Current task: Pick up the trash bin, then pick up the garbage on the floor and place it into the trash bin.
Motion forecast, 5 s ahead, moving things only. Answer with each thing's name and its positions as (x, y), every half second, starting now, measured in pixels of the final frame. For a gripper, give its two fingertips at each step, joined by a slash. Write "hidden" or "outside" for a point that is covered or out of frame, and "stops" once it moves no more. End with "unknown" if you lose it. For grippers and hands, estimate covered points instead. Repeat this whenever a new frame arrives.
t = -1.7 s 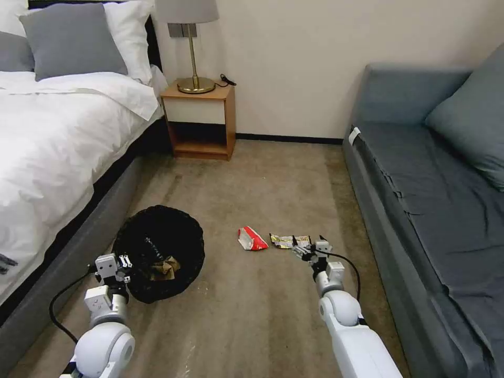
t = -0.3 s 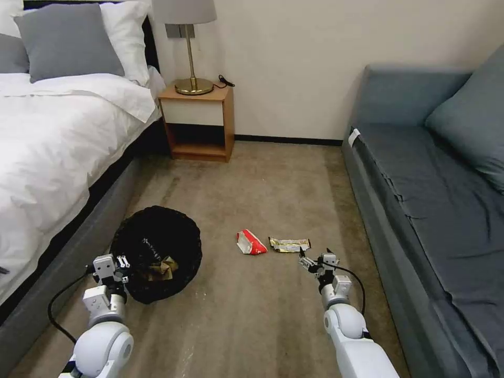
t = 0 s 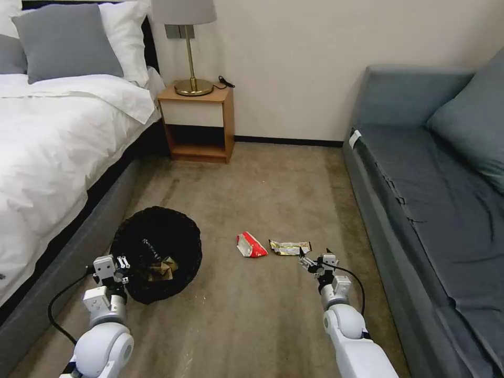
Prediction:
red and white wrapper: (251, 246) (251, 250) (251, 255) (251, 261) (252, 268) (252, 278) (253, 288) (253, 299) (253, 309) (254, 314) (254, 314)
yellow and silver wrapper: (291, 248) (291, 252) (292, 257) (292, 264) (295, 271) (296, 281) (298, 292) (300, 303) (302, 313) (303, 319) (303, 319)
robot's right gripper: (327, 251)/(301, 249) (325, 252)/(299, 250) (325, 252)/(299, 251) (324, 254)/(298, 252) (323, 255)/(298, 254) (323, 257)/(297, 256) (322, 258)/(296, 257) (323, 258)/(297, 257) (320, 257)/(294, 256) (315, 254)/(290, 255) (270, 253)/(246, 262)

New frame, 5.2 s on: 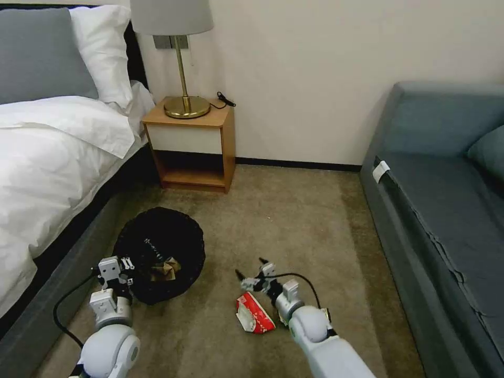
red and white wrapper: (254, 314) (254, 314) (254, 314) (254, 314) (254, 313) (255, 309) (257, 304) (266, 283) (270, 250) (247, 219) (200, 226)
yellow and silver wrapper: (303, 319) (303, 319) (303, 319) (303, 319) (303, 319) (303, 319) (303, 319) (308, 306) stops
robot's right gripper: (258, 263)/(235, 275) (244, 291)/(223, 310) (250, 297)/(230, 318) (257, 297)/(238, 316) (257, 301)/(243, 316) (250, 305)/(246, 309) (250, 303)/(250, 303) (260, 280)/(260, 280) (266, 246)/(265, 246) (241, 214)/(241, 214) (194, 224)/(194, 224)

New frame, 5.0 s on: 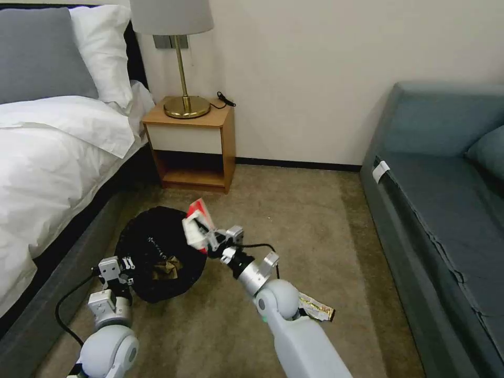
trash bin with black liner: (161, 254) (169, 253) (177, 258) (179, 259) (178, 258) (176, 258) (173, 255) (170, 256) stops
red and white wrapper: (200, 226) (172, 261) (178, 261) (178, 267) (173, 268) (169, 266) (166, 264) (164, 265) stops
robot's left gripper: (124, 248)/(125, 248) (133, 247)/(134, 247) (141, 251)/(142, 251) (143, 252)/(144, 252) (142, 251)/(143, 251) (140, 250)/(140, 250) (137, 248)/(138, 248) (134, 249)/(135, 249) stops
robot's right gripper: (194, 224)/(194, 224) (168, 258)/(168, 258) (175, 258)/(175, 258) (192, 251)/(183, 258) (200, 248)/(178, 265) (212, 228)/(186, 245) (239, 219)/(214, 232) (274, 237)/(251, 250) (284, 258)/(262, 273) (288, 281)/(266, 297) (294, 287)/(273, 303)

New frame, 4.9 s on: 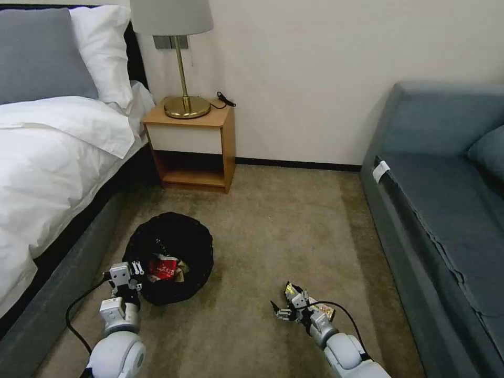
yellow and silver wrapper: (309, 304) (309, 304) (309, 303) (310, 299) (310, 294) (307, 290) (301, 282) (285, 260) (269, 239) (239, 224) (201, 222)
robot's left gripper: (133, 252)/(134, 251) (133, 251)/(134, 251) (133, 250)/(134, 250) (133, 251)/(134, 251) (133, 251)/(134, 251) (133, 251)/(134, 251) (133, 251)/(134, 251) (133, 252)/(134, 251) (135, 252)/(135, 252) (139, 250)/(140, 249) (143, 248)/(144, 248)
robot's right gripper: (293, 287)/(272, 303) (298, 286)/(277, 301) (303, 286)/(283, 299) (296, 290)/(286, 297) (290, 296)/(290, 296) (289, 295)/(289, 295) (284, 281)/(284, 281) (277, 256)/(277, 256) (259, 231)/(259, 231) (229, 209)/(229, 209) (183, 209)/(183, 209)

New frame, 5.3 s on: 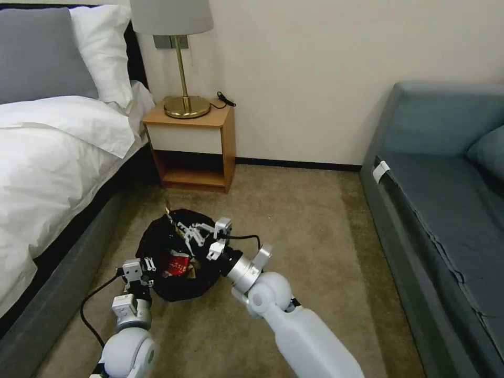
trash bin with black liner: (180, 255) (184, 254) (184, 255) (181, 255) (181, 255) (180, 254) (179, 248) (181, 234) (186, 226) (191, 231) (195, 235)
red and white wrapper: (176, 264) (180, 264) (180, 265) (176, 264) (176, 263) (175, 262) (176, 256) (182, 244) (190, 233) (194, 238) (198, 241)
yellow and silver wrapper: (180, 229) (178, 247) (177, 266) (177, 265) (178, 264) (176, 263) (177, 258) (181, 246) (185, 237) (187, 239) (191, 241)
robot's left gripper: (146, 247)/(147, 247) (149, 247)/(150, 246) (149, 247)/(150, 247) (146, 247)/(147, 247) (145, 247)/(146, 247) (143, 247)/(144, 246) (142, 244)/(143, 243) (144, 236)/(145, 236) (156, 238)/(156, 237) (162, 239)/(162, 238) (156, 247)/(165, 235)
robot's right gripper: (171, 221)/(171, 221) (175, 240)/(173, 241) (192, 241)/(176, 251) (206, 221)/(180, 238) (231, 203)/(205, 213) (257, 207)/(231, 211) (283, 217)/(257, 218) (309, 230)/(283, 229) (316, 234)/(290, 233) stops

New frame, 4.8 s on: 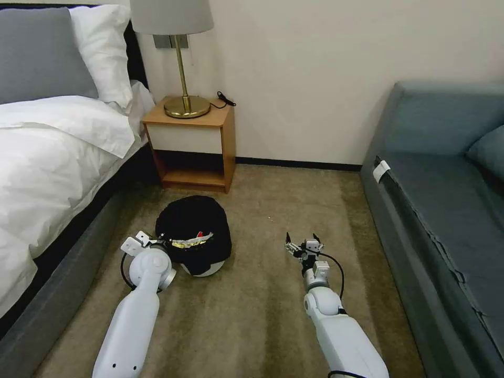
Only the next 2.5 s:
robot's left gripper: (160, 243)/(165, 236) (140, 244)/(158, 226) (120, 216)/(152, 206) (151, 226)/(184, 227) (158, 231)/(191, 232) (157, 230)/(191, 231)
robot's right gripper: (313, 235)/(288, 235) (313, 234)/(288, 233) (311, 231)/(286, 230) (321, 228)/(294, 225) stops

